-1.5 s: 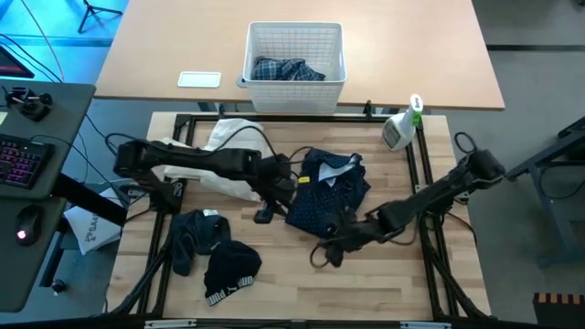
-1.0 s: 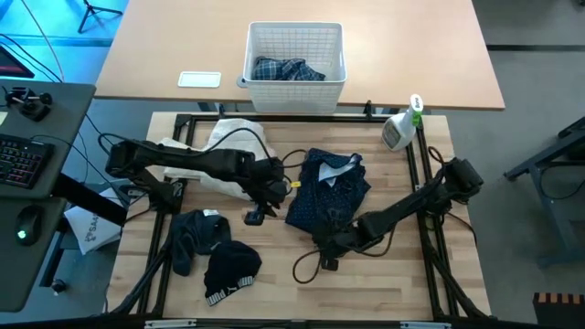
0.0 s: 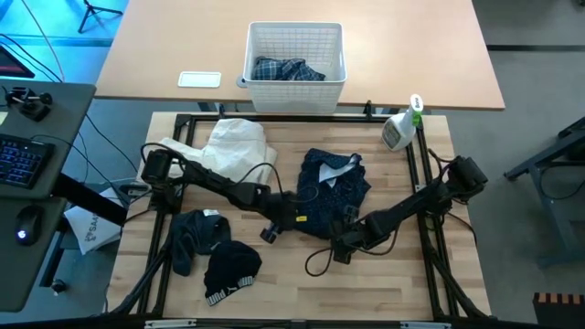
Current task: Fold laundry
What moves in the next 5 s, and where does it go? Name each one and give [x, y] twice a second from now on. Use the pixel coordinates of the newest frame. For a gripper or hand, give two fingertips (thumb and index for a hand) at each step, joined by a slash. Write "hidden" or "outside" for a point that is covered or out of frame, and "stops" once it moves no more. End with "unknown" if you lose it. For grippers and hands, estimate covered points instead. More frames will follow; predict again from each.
navy dotted boxer shorts: [328, 193] [324, 202] [320, 212] [317, 211] [306, 210] [292, 207] [291, 210] [313, 205] [328, 199] stops
robot's left gripper: [295, 222]/[290, 230] [292, 213]/[292, 213] [299, 192]/[299, 192] [284, 189]/[284, 189] [272, 189]/[272, 189] [246, 201]/[247, 202] [257, 228]/[257, 228] [286, 200]/[286, 200] [274, 199]/[274, 199] [290, 208]/[290, 208] [301, 198]/[301, 198]
robot's right gripper: [331, 239]/[333, 230] [329, 246]/[329, 246] [348, 206]/[348, 206] [341, 186]/[341, 186] [327, 182]/[333, 177] [305, 183]/[308, 180] [297, 211]/[297, 211] [317, 211]/[318, 211] [336, 187]/[340, 184] [331, 178]/[336, 168] [328, 188]/[327, 186]

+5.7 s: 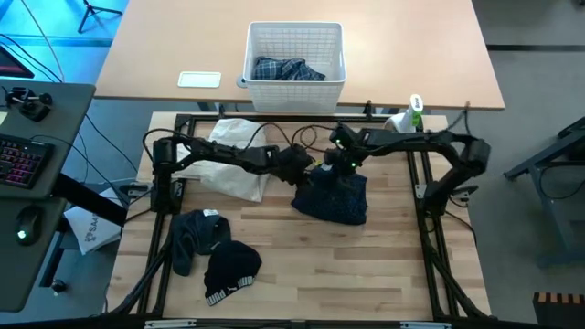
navy dotted boxer shorts: [331, 195] [331, 195] [331, 195] [321, 193] [311, 191] [305, 123] [299, 55] [292, 29] [294, 25] [300, 22] [289, 22]
hand on the right: outside outside outside outside outside outside outside [318, 256]/[332, 240] [332, 255]/[348, 240] [334, 251]/[351, 235] [330, 254]/[347, 238]
robot's left gripper: [312, 184]/[312, 184] [283, 191]/[283, 191] [313, 194]/[313, 194] [301, 187]/[301, 187] [256, 164]/[256, 164] [239, 131]/[239, 131] [235, 106]/[235, 106] [230, 98]/[230, 98] [221, 78]/[221, 78] [223, 80]/[224, 80] [225, 81]/[225, 81]
robot's right gripper: [326, 184]/[326, 184] [333, 167]/[334, 161] [338, 181]/[341, 172] [326, 197]/[329, 190] [321, 185]/[322, 184] [307, 148]/[307, 148] [318, 38]/[318, 38] outside outside outside outside

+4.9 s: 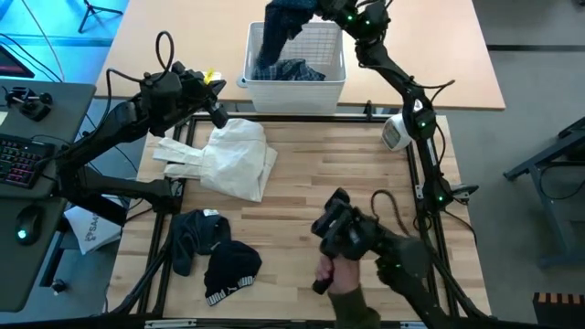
navy dotted boxer shorts: [284, 21] [308, 26] [281, 30] [294, 55] [306, 65] [314, 67] stops
white plastic basket: [294, 67] [294, 67] [294, 67] [302, 67] [314, 67] [321, 67] stops
hand on the right: [325, 255]/[343, 239] [347, 249]/[364, 233] [308, 255]/[321, 239] [337, 258]/[351, 245] [349, 270]/[367, 253] [354, 265]/[374, 249] [344, 258]/[360, 245] [356, 276]/[375, 263] outside outside outside
robot's left gripper: [225, 81]/[225, 81] [225, 81]/[225, 81] [226, 83]/[226, 83] [226, 85]/[226, 85] [226, 86]/[226, 86] [229, 91]/[229, 91] [235, 93]/[235, 93] [229, 96]/[229, 96] [227, 109]/[227, 109] [226, 181]/[226, 181] [202, 245]/[204, 246]
robot's right gripper: outside outside [297, 8]/[297, 9] [312, 58]/[313, 59] [321, 76]/[325, 75] [334, 50]/[343, 51] [319, 70]/[319, 70] [324, 40]/[324, 40] [313, 51]/[313, 50] [290, 156]/[290, 155] [314, 165]/[314, 164]

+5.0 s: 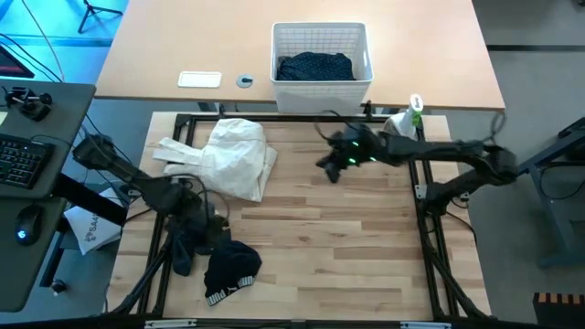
slate blue boxer briefs: [197, 238] [197, 238] [197, 238] [261, 176] [314, 133] [319, 164] [322, 177] [324, 170] [329, 152] [334, 134] [329, 166]
robot's left gripper: [202, 245]/[204, 246] [204, 229]/[217, 231] [211, 231]/[214, 233] [263, 173]/[263, 173] [312, 154]/[313, 155] [332, 177]/[333, 179] [336, 173]/[338, 175] [334, 177]/[335, 178] [318, 182]/[318, 185] [308, 129]/[309, 132] [302, 187]/[302, 188]
robot's right gripper: [314, 165]/[314, 164] [351, 183]/[352, 182] [358, 176]/[358, 176] [358, 176]/[358, 175] [360, 174]/[360, 173] [358, 191]/[359, 186] [344, 197]/[347, 188] [347, 183]/[347, 183] [380, 174]/[380, 174] [372, 128]/[372, 128] [358, 185]/[358, 185]

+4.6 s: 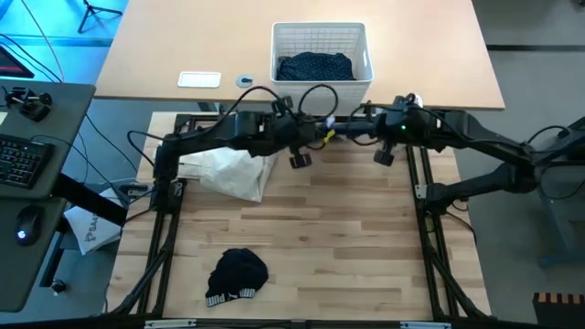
slate blue boxer briefs: [335, 131] [327, 175] [320, 209] [316, 222] [320, 218] [325, 213] [328, 214] [332, 203] [332, 206] [344, 202] [342, 202]
robot's left gripper: [306, 126]/[307, 128] [302, 205]/[302, 206] [295, 244]/[296, 246] [292, 242]/[293, 244] [304, 206]/[304, 206] [306, 190]/[306, 190] [305, 205]/[305, 205] [315, 179]/[315, 179] [306, 216]/[306, 216] [301, 200]/[301, 200] [304, 234]/[304, 234]
robot's right gripper: [372, 129]/[372, 129] [356, 200]/[356, 200] [362, 237]/[361, 231] [346, 208]/[348, 202] [359, 206]/[362, 203] [363, 206]/[365, 204] [357, 213]/[359, 211] [357, 228]/[357, 228] [372, 221]/[372, 221] [373, 225]/[373, 225] [366, 221]/[366, 221]

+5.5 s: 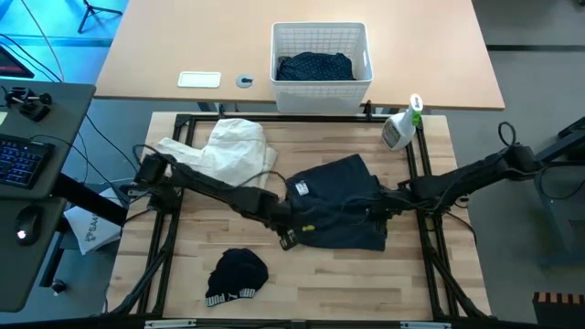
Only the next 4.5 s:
slate blue boxer briefs: [337, 205] [337, 205] [335, 208] [325, 213] [314, 205] [315, 186] [319, 191] [304, 196] [318, 182] [332, 168]
robot's left gripper: [291, 229]/[291, 229] [305, 240]/[305, 244] [299, 237]/[293, 247] [283, 245]/[283, 245] [272, 226]/[272, 226] [275, 186]/[275, 186] [284, 200]/[284, 200] [267, 200]/[267, 200] [272, 194]/[272, 194] [304, 154]/[304, 154]
robot's right gripper: [364, 219]/[364, 219] [370, 253]/[367, 244] [374, 257]/[373, 250] [362, 263]/[362, 262] [347, 211]/[347, 211] [347, 167]/[347, 167] [356, 190]/[356, 190] [345, 167]/[345, 167] [339, 158]/[339, 158] [374, 186]/[374, 186]

